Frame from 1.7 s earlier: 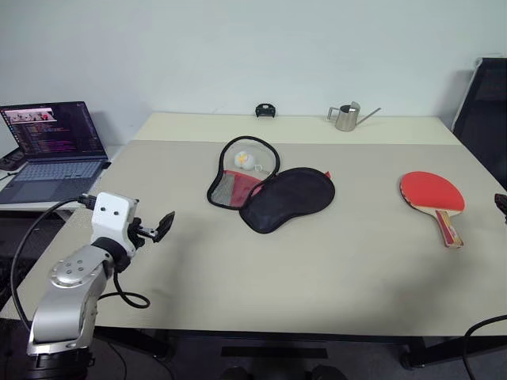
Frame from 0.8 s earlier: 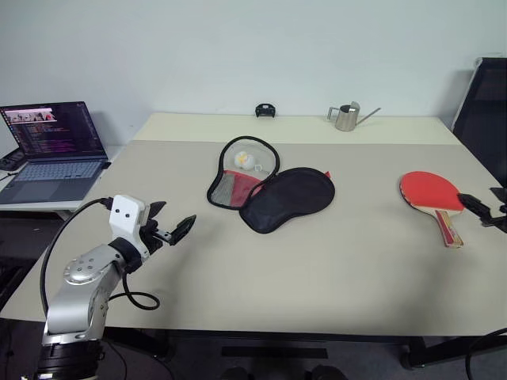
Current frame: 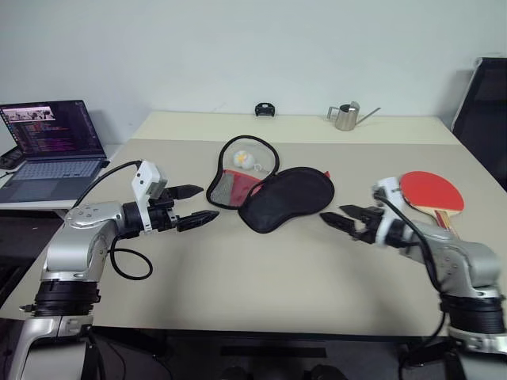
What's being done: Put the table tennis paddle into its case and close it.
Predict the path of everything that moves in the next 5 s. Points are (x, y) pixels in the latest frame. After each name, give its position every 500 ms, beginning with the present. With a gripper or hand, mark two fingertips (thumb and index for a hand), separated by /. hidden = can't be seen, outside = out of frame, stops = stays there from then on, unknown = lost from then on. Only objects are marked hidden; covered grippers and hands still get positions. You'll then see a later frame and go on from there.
red and black paddle case: (268, 187) (264, 186) (261, 185) (262, 186) (265, 191) (283, 207) (305, 209) (309, 204) stops
white and yellow zipper charm: (245, 161) (241, 160) (238, 159) (238, 160) (239, 163) (251, 168) (265, 174) stops
left gripper: (204, 189)/(219, 212) (203, 188)/(218, 213) (203, 188)/(217, 214) (204, 189)/(218, 215) (211, 194)/(224, 222) (228, 202)/(238, 232) (243, 209)/(250, 240) (251, 210)/(258, 241) (254, 209)/(261, 241) stops
right gripper: (319, 215)/(339, 207) (285, 217)/(303, 209) (256, 219)/(270, 211) (257, 221)/(263, 217) (273, 228)/(276, 224) (306, 242)/(309, 239) (339, 242)/(341, 239) (347, 232)/(349, 229) (353, 224)/(355, 221) (356, 221)/(358, 218) (355, 218)/(357, 215)

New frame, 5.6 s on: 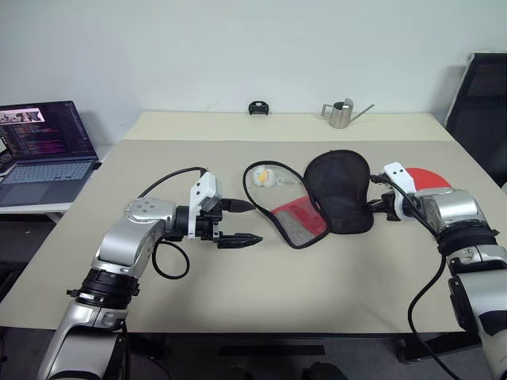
red table tennis paddle: (428, 196) (429, 197) (430, 197) (428, 197) (430, 197) (430, 197) (423, 195) (416, 190) (393, 171) (360, 168) (335, 180)
left gripper: (256, 207)/(263, 238) (261, 204)/(268, 236) (270, 197)/(277, 231) (291, 183)/(298, 219) (293, 184)/(300, 220) (291, 184)/(298, 221) (289, 184)/(296, 220) (276, 186)/(284, 221) (262, 188)/(272, 221) (259, 189)/(269, 221) (258, 190)/(269, 222)
right gripper: (360, 208)/(363, 205) (365, 202)/(375, 197) (372, 190)/(394, 183) (410, 204)/(439, 200) (414, 211)/(443, 207) (419, 212)/(442, 209) (420, 213)/(436, 210) (416, 211)/(430, 208) (394, 195)/(408, 192) (360, 193)/(374, 190) (334, 204)/(348, 201)

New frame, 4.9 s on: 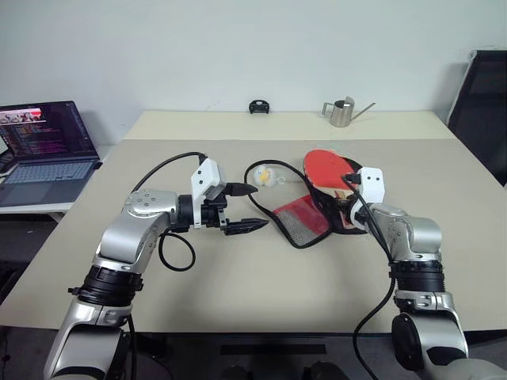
red table tennis paddle: (334, 179) (337, 184) (337, 185) (338, 186) (338, 186) (338, 186) (342, 186) stops
red and black paddle case: (314, 199) (314, 199) (314, 199) (314, 199) (314, 199) (314, 199) (324, 195) (334, 191) (343, 184) (347, 188) (346, 192)
left gripper: (258, 190)/(269, 222) (258, 190)/(269, 222) (259, 190)/(270, 222) (253, 189)/(267, 220) (240, 191)/(256, 218) (217, 199)/(237, 217) (245, 184)/(265, 201) (273, 168)/(293, 185) (308, 161)/(329, 176) (315, 159)/(338, 173) (291, 158)/(309, 180)
right gripper: (334, 203)/(348, 200) (335, 206)/(350, 203) (333, 206)/(353, 202) (330, 200)/(356, 196) (333, 197)/(356, 187) (344, 202)/(358, 183) (351, 199)/(367, 180) (358, 196)/(375, 178) (373, 198)/(393, 180) (374, 197)/(398, 182) (370, 193)/(397, 184)

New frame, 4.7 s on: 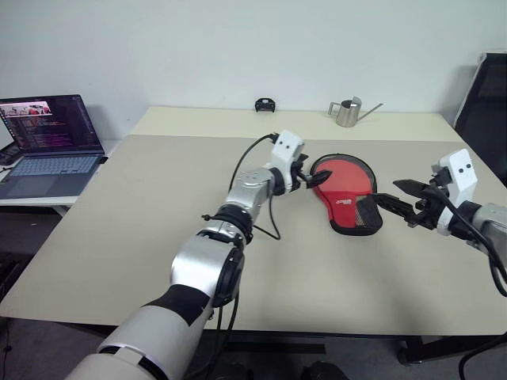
red table tennis paddle: (345, 187) (345, 187) (344, 187) (337, 185) (332, 185) (327, 185) (316, 206) (305, 231) (300, 250) (302, 254) (302, 254)
red and black paddle case: (346, 192) (346, 192) (345, 192) (337, 192) (333, 191) (329, 191) (318, 215) (306, 242) (301, 263) (303, 268) (303, 268)
white and yellow zipper charm: hidden (271, 173) (270, 174) (264, 174) (261, 175) (257, 176) (260, 182) (261, 192) (262, 200) stops
left gripper: (309, 156)/(332, 171) (280, 160)/(294, 185) (273, 157)/(287, 184) (269, 165)/(281, 192) (258, 176)/(268, 204) (247, 188)/(255, 216) (244, 215)/(247, 248) (247, 240)/(245, 277) (250, 256)/(245, 296) (252, 256)/(247, 297) (253, 258)/(249, 297)
right gripper: (368, 196)/(393, 182) (372, 192)/(399, 186) (356, 201)/(369, 199) (348, 202)/(353, 202) (343, 202)/(348, 202) (339, 203)/(343, 203) (327, 227)/(331, 227) (316, 255)/(320, 254) (311, 276)/(315, 275) (313, 280)/(317, 279) (312, 282)/(321, 279)

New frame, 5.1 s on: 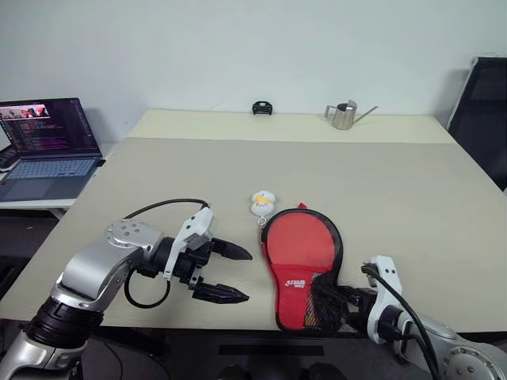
white and yellow zipper charm: (263, 203) (264, 203) (265, 203) (264, 203) (264, 203) (264, 203) (262, 203) (259, 203) (268, 199) (276, 190) (291, 185)
left gripper: (253, 258)/(250, 298) (239, 237)/(244, 270) (224, 216)/(239, 242) (215, 192)/(238, 211) (237, 194)/(256, 213) (258, 197)/(275, 214) (257, 199)/(271, 212) (253, 202)/(265, 211) (262, 197)/(272, 206) (270, 188)/(280, 196) (284, 182)/(292, 190)
right gripper: (312, 283)/(322, 279) (300, 274)/(312, 262) (288, 265)/(301, 245) (281, 260)/(296, 237) (282, 255)/(298, 233) (282, 250)/(299, 230) (282, 250)/(300, 230) (283, 250)/(301, 230) (273, 252)/(292, 231) (265, 252)/(285, 231) (275, 257)/(295, 237)

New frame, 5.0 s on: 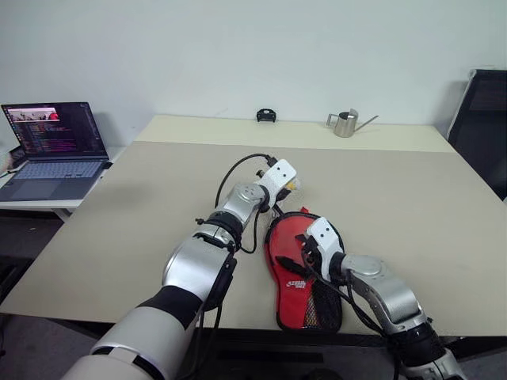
white and yellow zipper charm: (291, 185) hidden hidden hidden hidden (330, 206) (333, 206) stops
white VR controller: hidden (59, 147) (108, 166) (112, 221) (103, 230) (13, 192) hidden hidden hidden hidden hidden
left gripper: (284, 182)/(292, 190) (301, 176)/(310, 184) (327, 181)/(334, 189) (337, 192)/(343, 200) (334, 204)/(339, 214) (321, 199)/(337, 218) (295, 204)/(306, 225) (268, 208)/(275, 231) (280, 215)/(286, 242) (295, 221)/(301, 250) (307, 226)/(314, 256)
right gripper: (275, 257)/(295, 237) (277, 260)/(299, 241) (276, 262)/(301, 246) (276, 262)/(301, 247) (276, 263)/(301, 247) (271, 261)/(295, 246) (289, 262)/(311, 246) (307, 262)/(326, 245) (325, 251)/(342, 238) (336, 229)/(354, 222) (344, 212)/(362, 207)
human hand: outside (69, 120)/(75, 128) (121, 144)/(127, 148) (129, 205)/(141, 215) (122, 215)/(136, 230) (12, 169)/(60, 190) outside outside outside outside outside

